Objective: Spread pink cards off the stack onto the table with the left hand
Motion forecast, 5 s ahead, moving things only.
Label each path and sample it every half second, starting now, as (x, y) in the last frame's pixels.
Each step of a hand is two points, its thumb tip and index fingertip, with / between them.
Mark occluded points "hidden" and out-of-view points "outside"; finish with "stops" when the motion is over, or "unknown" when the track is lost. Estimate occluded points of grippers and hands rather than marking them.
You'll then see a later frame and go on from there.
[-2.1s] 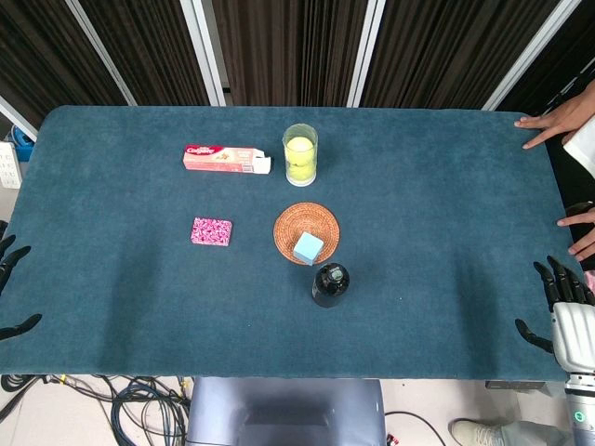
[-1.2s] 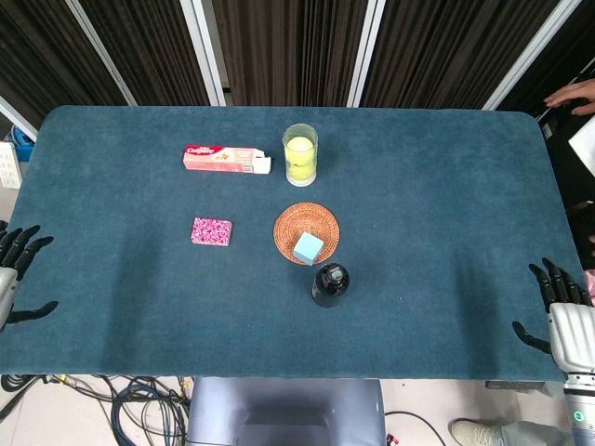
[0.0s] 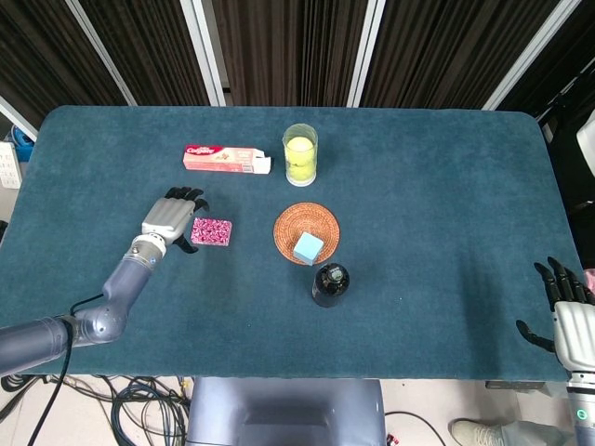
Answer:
pink patterned cards: (211, 231) (211, 231) (211, 231) (211, 231) (212, 231) (212, 230) (211, 228) (214, 229) (226, 244) (241, 266) (246, 268)
left robot hand: (197, 250)/(208, 209) (200, 249)/(209, 215) (207, 248)/(216, 217) (207, 247)/(215, 218) (207, 246)/(215, 218) (207, 245)/(214, 217) (207, 243)/(214, 215) (210, 244)/(217, 216) (220, 259)/(229, 231) (234, 281)/(245, 252) (239, 283)/(249, 254)
right robot hand: (518, 321)/(535, 264) (520, 321)/(538, 263) (521, 320)/(539, 262) (522, 320)/(541, 262) (522, 320)/(542, 262) (521, 320)/(540, 262) (520, 320)/(539, 263) (521, 320)/(539, 262) (523, 320)/(542, 262) (525, 321)/(546, 263) (527, 320)/(550, 262)

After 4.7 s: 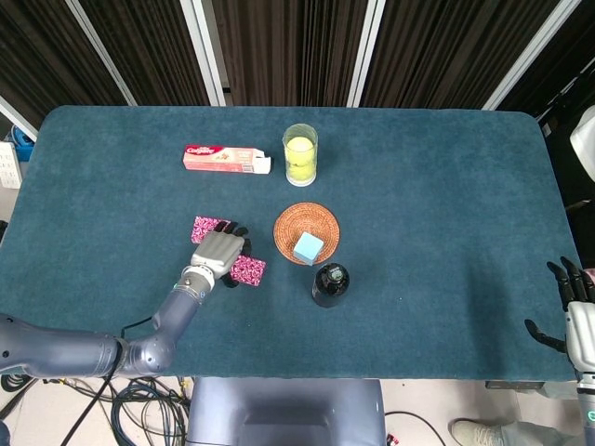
left robot hand: (237, 284)/(248, 256) (240, 282)/(250, 254) (239, 280)/(251, 251) (237, 276)/(249, 246) (217, 252)/(226, 215) (206, 245)/(214, 209) (211, 247)/(219, 213) stops

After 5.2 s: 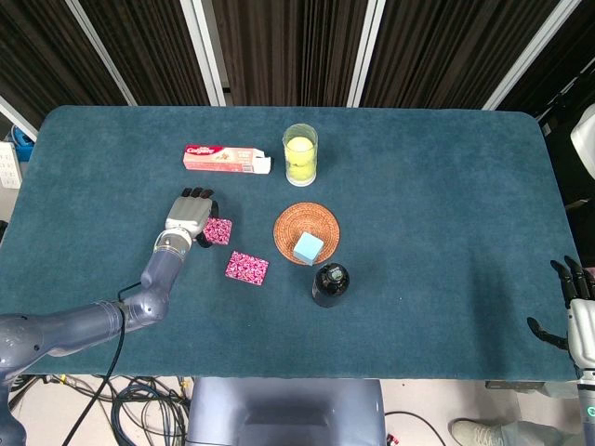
pink patterned cards: (212, 230) (212, 230) (212, 230) (212, 228) (218, 221) (235, 208) (249, 207) (254, 210) stops
left robot hand: (211, 244)/(217, 217) (211, 245)/(217, 218) (212, 244)/(217, 217) (211, 242)/(217, 215) (218, 235)/(224, 208) (234, 222)/(241, 195) (248, 221)/(255, 194) (253, 224)/(261, 196) (254, 224)/(265, 190) (246, 225)/(260, 185) (167, 258)/(180, 208)
right robot hand: (528, 318)/(551, 261) (528, 318)/(552, 261) (529, 318)/(552, 261) (529, 318)/(553, 261) (532, 318)/(556, 261) (538, 317)/(565, 261) (542, 317)/(571, 261) (543, 318)/(571, 261) (544, 318)/(572, 261) (542, 318)/(570, 261) (537, 317)/(563, 260)

